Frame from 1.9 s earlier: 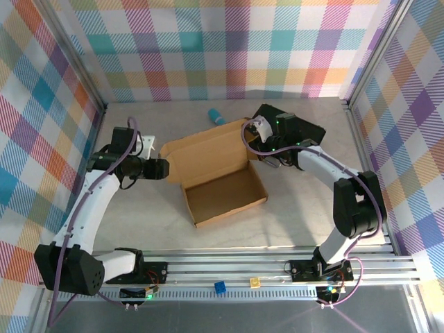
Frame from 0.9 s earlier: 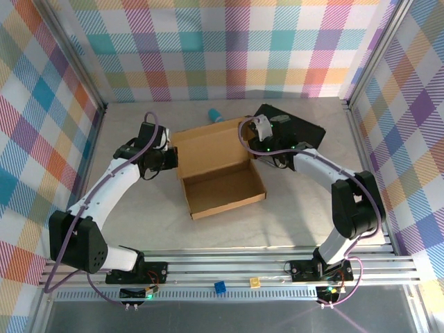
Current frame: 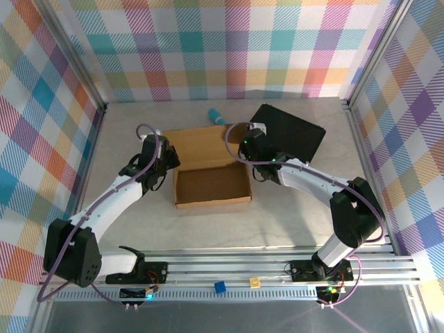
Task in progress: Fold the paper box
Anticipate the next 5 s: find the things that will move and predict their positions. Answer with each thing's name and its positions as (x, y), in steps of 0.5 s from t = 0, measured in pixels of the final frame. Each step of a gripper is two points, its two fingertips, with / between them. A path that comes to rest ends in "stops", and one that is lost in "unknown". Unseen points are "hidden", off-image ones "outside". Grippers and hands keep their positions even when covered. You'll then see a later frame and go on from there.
brown cardboard box: (209, 165) (212, 166) (212, 167) (212, 168) (211, 170) (207, 171) (205, 172) (203, 173) (202, 173) stops
robot's right gripper: (243, 147)/(247, 147) (248, 126)/(267, 129) (266, 99)/(276, 111) (250, 137)/(259, 152) (244, 139)/(251, 155) (241, 148)/(246, 161) (239, 150)/(243, 164) (239, 155)/(241, 160) (239, 152)/(239, 154) (235, 147)/(237, 160) (235, 155)/(235, 155)

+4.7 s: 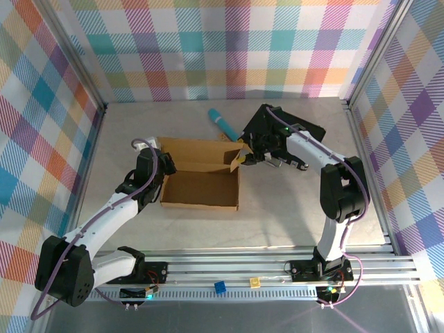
brown cardboard box: (201, 173) (198, 171) (197, 170) (199, 172) (201, 174) (204, 174) (207, 176) (208, 178) (209, 180) (208, 183) (207, 184)
robot's left gripper: (167, 156)/(168, 156) (165, 157)/(170, 155) (160, 162)/(169, 152) (130, 151)/(132, 135) (152, 161)/(151, 142) (167, 161)/(165, 145) (159, 176)/(163, 162) (162, 184)/(169, 173) (167, 196)/(174, 188) (168, 204)/(174, 197) (167, 201)/(173, 196)
robot's right gripper: (235, 149)/(237, 160) (233, 153)/(233, 153) (233, 152)/(233, 152) (234, 147)/(234, 147) (233, 149)/(233, 149) (236, 149)/(236, 149) (240, 156)/(240, 156) (238, 159)/(238, 159) (239, 159)/(239, 160) (241, 164)/(247, 166) (241, 168)/(250, 170)

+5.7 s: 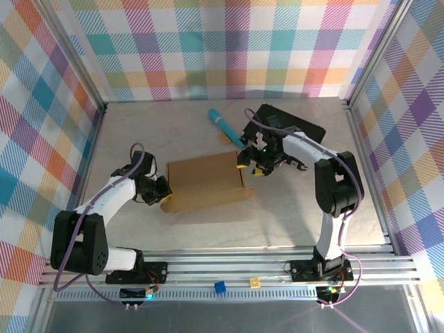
brown cardboard box: (206, 182) (202, 177) (201, 177) (198, 176) (198, 176) (200, 173) (204, 167) (215, 172) (219, 177) stops
robot's left gripper: (167, 196)/(169, 194) (164, 195)/(166, 194) (163, 195)/(165, 194) (162, 195)/(164, 194) (162, 195)/(163, 194) (158, 196)/(164, 193) (144, 153)/(159, 147) (200, 160)/(211, 179) (206, 172)/(212, 194) (207, 173)/(212, 189) (208, 175)/(211, 186)
robot's right gripper: (238, 167)/(251, 173) (231, 165)/(240, 174) (227, 164)/(236, 172) (226, 166)/(237, 174) (225, 163)/(235, 171) (219, 167)/(227, 174) (227, 158)/(232, 168) (243, 164)/(248, 175) (247, 168)/(252, 179) (247, 169)/(252, 180) (247, 163)/(255, 180)

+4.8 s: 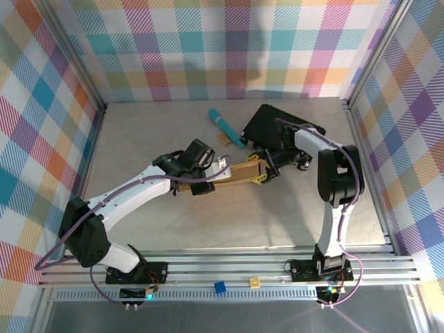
brown cardboard box: (220, 176) (213, 181) (207, 186) (205, 187) stops
robot's left gripper: (208, 174)/(211, 186) (205, 175)/(208, 186) (194, 183)/(198, 195) (193, 184)/(197, 195) (193, 184)/(197, 196) (192, 183)/(197, 196) (193, 182)/(198, 195) (192, 181)/(198, 194) (192, 179)/(198, 193) (191, 178)/(197, 191) (190, 176)/(197, 189)
robot's right gripper: (247, 167)/(253, 180) (256, 149)/(267, 166) (259, 151)/(269, 148) (250, 169)/(256, 160) (248, 169)/(251, 165) (246, 165)/(246, 165) (246, 170)/(248, 168) (246, 168)/(246, 168) (244, 167)/(244, 167) stops

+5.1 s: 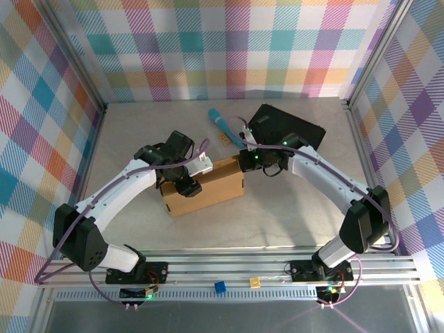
robot's left gripper: (190, 175)/(197, 189) (189, 175)/(197, 188) (187, 172)/(197, 186) (174, 158)/(193, 170) (140, 180)/(154, 181) (142, 178)/(154, 180) (149, 177)/(158, 178) (150, 177)/(157, 178) (153, 181)/(153, 181) (157, 178)/(157, 178) (160, 177)/(160, 177)

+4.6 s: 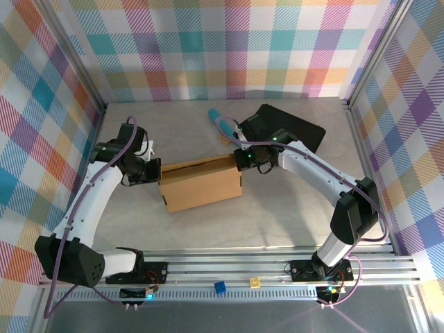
robot's left gripper: (157, 178)/(158, 177) (160, 177)/(161, 177) (156, 181)/(156, 181) (158, 182)/(158, 182) (158, 184)/(158, 184) (155, 187)/(163, 182) (153, 191)/(156, 170) (164, 190)/(161, 169) (164, 190)/(163, 178) (164, 191)/(163, 183) (165, 193)/(164, 185)

